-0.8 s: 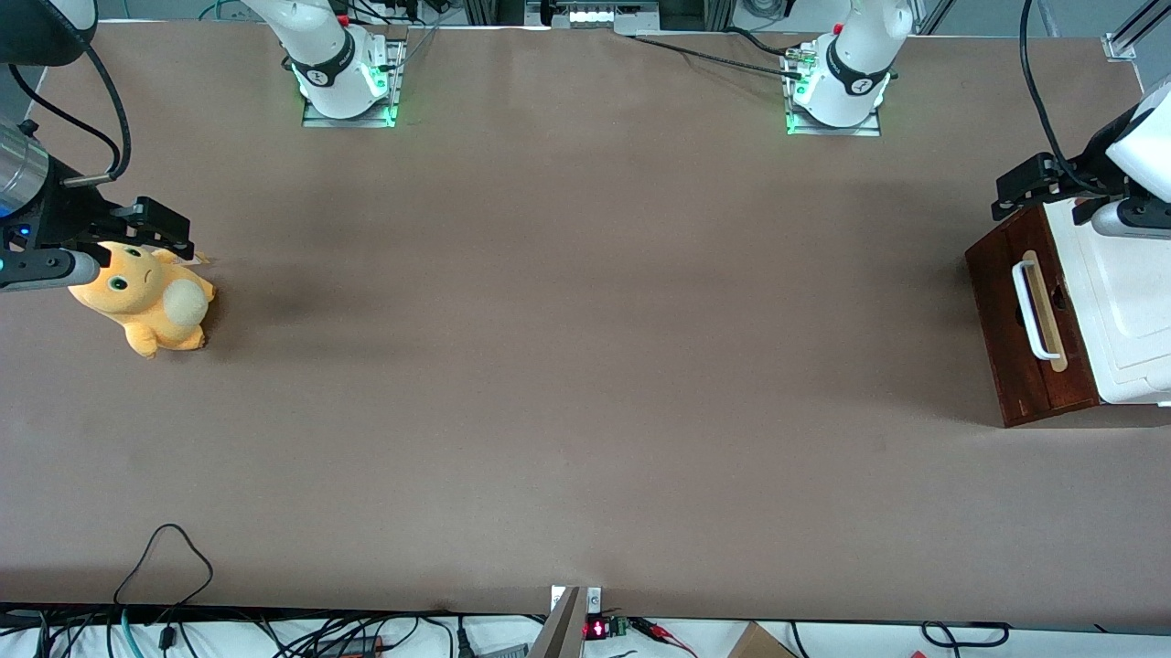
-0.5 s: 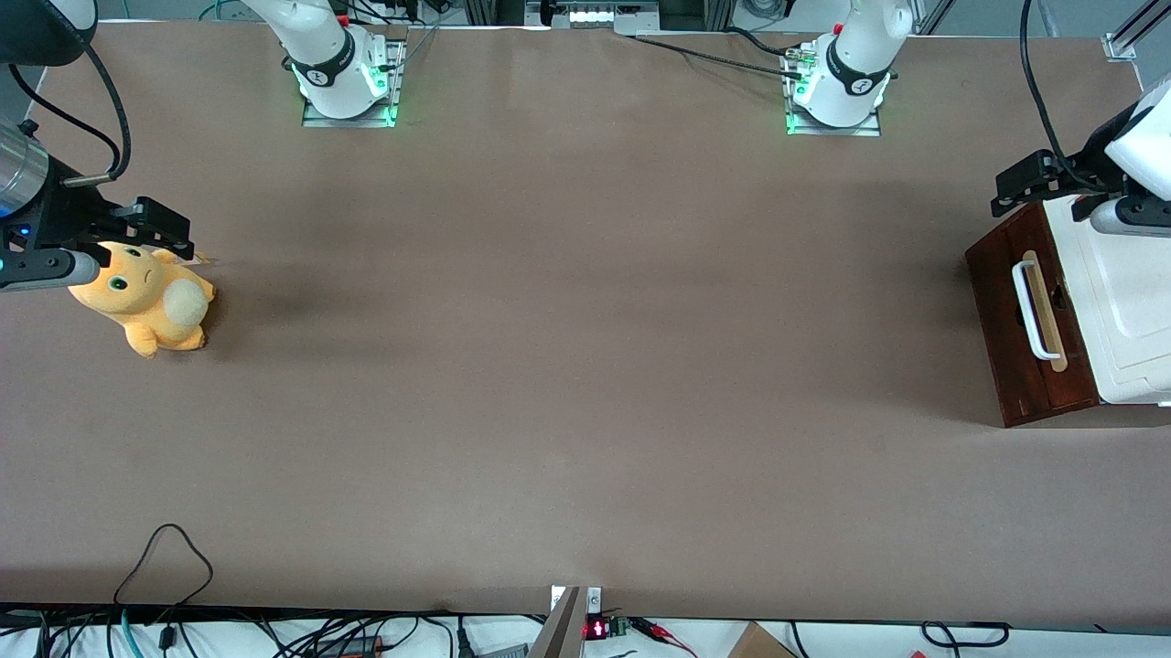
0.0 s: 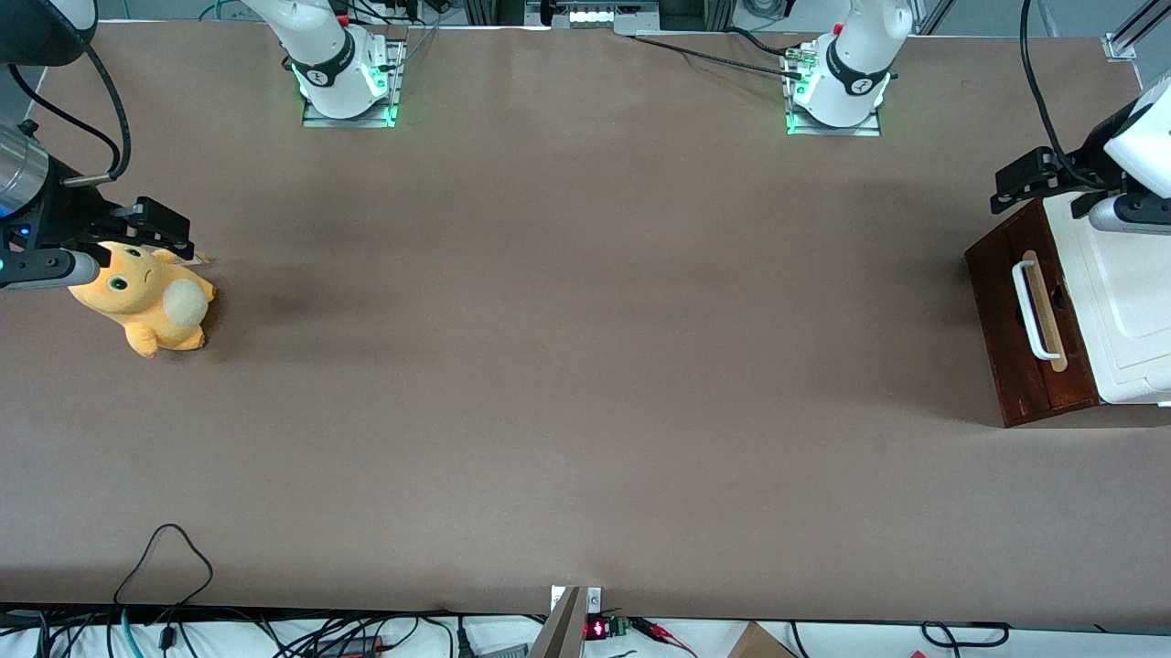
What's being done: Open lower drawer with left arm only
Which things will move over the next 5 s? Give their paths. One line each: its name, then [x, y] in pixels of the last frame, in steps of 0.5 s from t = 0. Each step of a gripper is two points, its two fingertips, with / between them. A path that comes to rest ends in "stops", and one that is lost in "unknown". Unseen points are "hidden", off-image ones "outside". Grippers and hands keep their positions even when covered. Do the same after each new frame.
gripper: [995, 208]/[1069, 212] [994, 207]/[1068, 212] [995, 208]/[1069, 214] [1009, 231]/[1094, 225] [981, 258]/[1050, 239] [990, 286]/[1039, 275] [1005, 296]/[1043, 284] [1026, 301]/[1052, 292] [1033, 308]/[1054, 301] stops

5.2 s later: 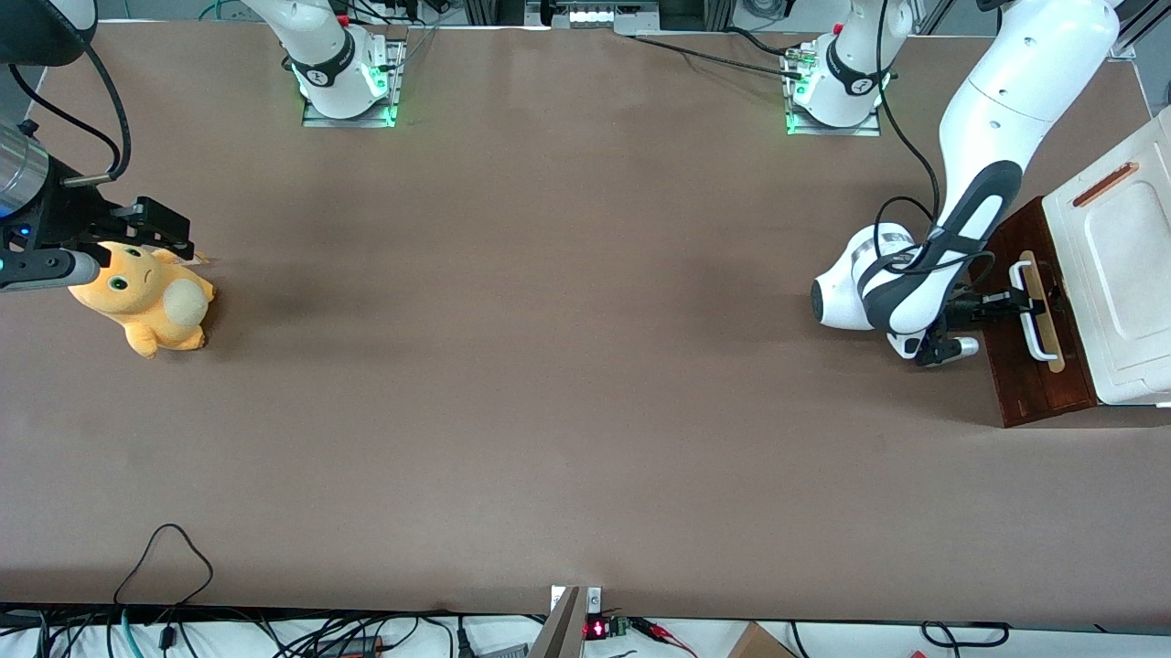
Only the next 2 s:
wooden drawer with white handle: [1080, 311] [1037, 312] [1023, 313] stops
gripper: [1036, 309]/[1044, 306] [990, 314]/[997, 311] [971, 319]/[983, 315] [919, 318]/[964, 301] [909, 296]/[977, 282]

